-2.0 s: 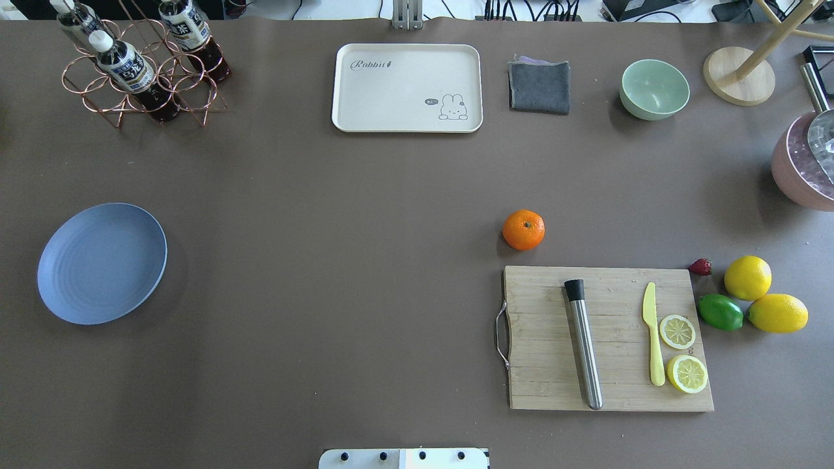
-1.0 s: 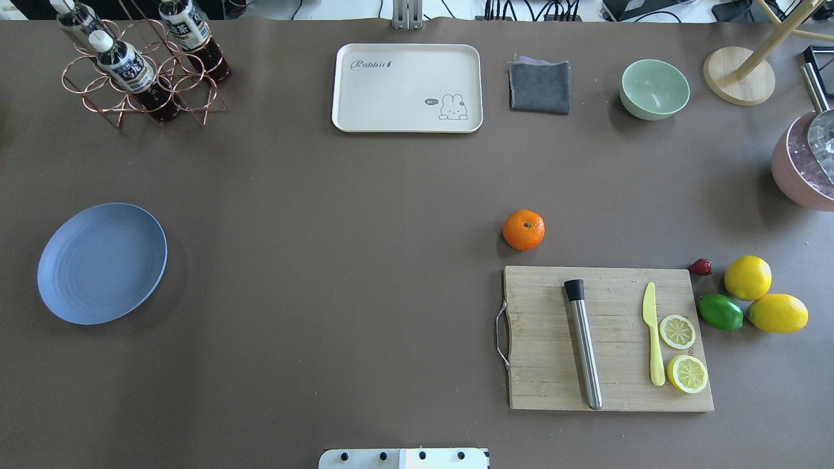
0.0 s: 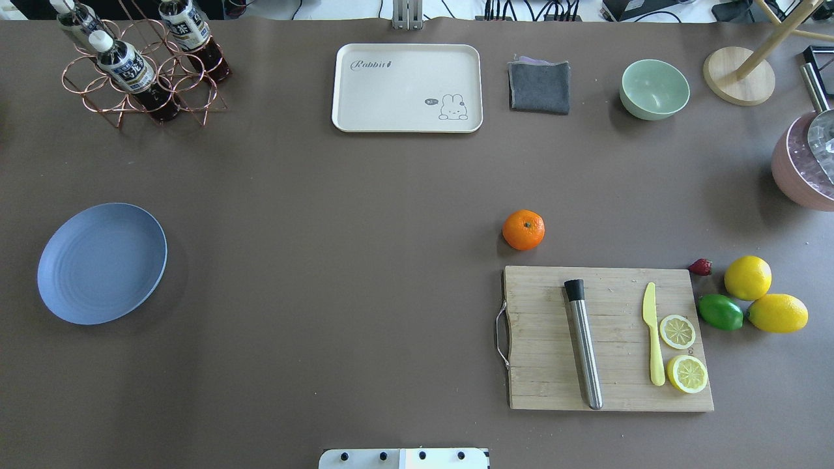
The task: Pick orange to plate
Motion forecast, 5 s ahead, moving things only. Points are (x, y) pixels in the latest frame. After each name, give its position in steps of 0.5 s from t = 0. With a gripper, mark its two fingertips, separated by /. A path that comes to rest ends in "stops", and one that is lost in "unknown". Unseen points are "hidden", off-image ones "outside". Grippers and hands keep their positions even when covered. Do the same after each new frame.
blue plate: (102, 263) (102, 263) (102, 263) (102, 263) (102, 263) (102, 263) (102, 263) (102, 263) (104, 263) (133, 257) (197, 218)
robot's left gripper: outside outside outside outside outside outside outside/(33, 239) (37, 246)/(68, 252) (55, 252)/(66, 254) (81, 245)/(83, 245) (137, 219)/(139, 218)
robot's right gripper: outside outside outside outside (797, 166)/outside (790, 170)/outside (787, 173)/outside (785, 175)/outside (786, 176)/outside (757, 167)/(809, 158) (661, 175)/(713, 170)

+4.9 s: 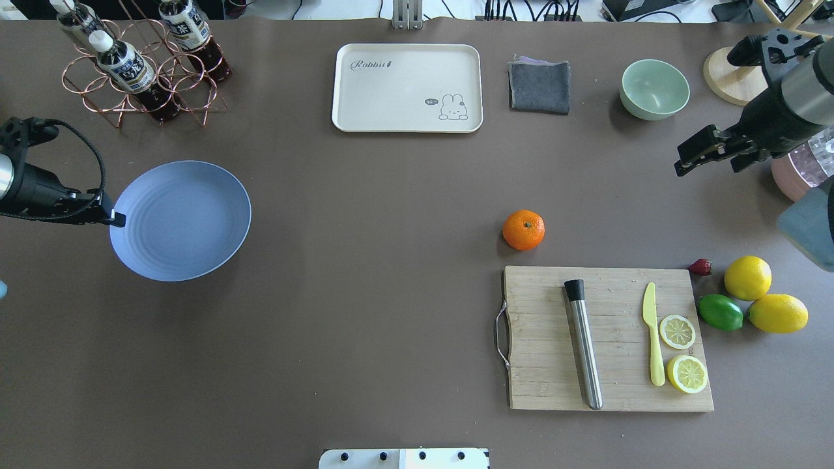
blue plate: (180, 220) (277, 217) (377, 242) (399, 258) stops
orange: (524, 229) (524, 229) (524, 229) (524, 229) (523, 229) (522, 229) (502, 218) (441, 233) (404, 252) (396, 258) (396, 258)
robot's left gripper: (125, 221)/(127, 221) (222, 224)/(225, 223) (318, 252)/(320, 251) (341, 270)/(344, 269) (344, 274)/(346, 273) (343, 274)/(346, 273) (326, 268)/(352, 257) (256, 230)/(300, 216) (227, 213)/(272, 198) (227, 212)/(271, 197) (205, 197)/(252, 183)
robot's right gripper: (678, 171)/(730, 166) (584, 204)/(637, 200) (537, 229)/(589, 223) (508, 223)/(555, 216) (501, 222)/(546, 215) (502, 229)/(544, 223) (490, 217)/(528, 212) (411, 229)/(454, 227) (380, 251)/(420, 250) (376, 256)/(419, 256) (410, 216)/(461, 217)

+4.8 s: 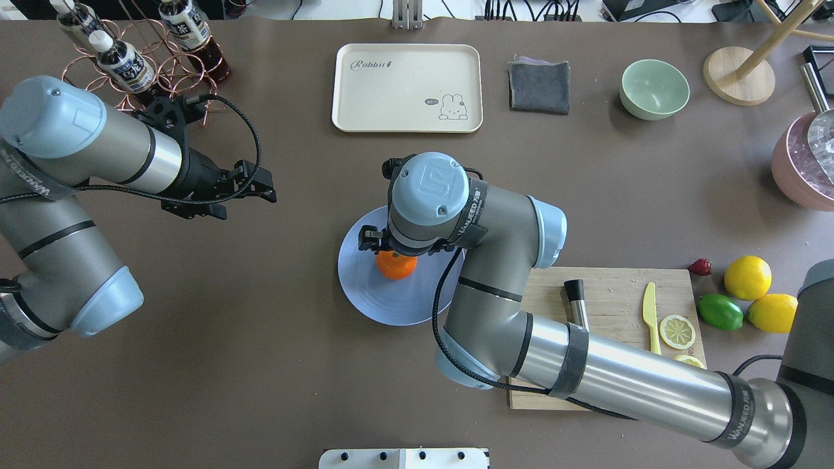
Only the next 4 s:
robot's left gripper: (226, 211)/(271, 196) (131, 157)/(182, 151) outside outside outside outside outside outside outside
robot's right gripper: (379, 247)/(429, 247) (502, 159)/(555, 156) (735, 123)/(783, 110) outside outside outside stops

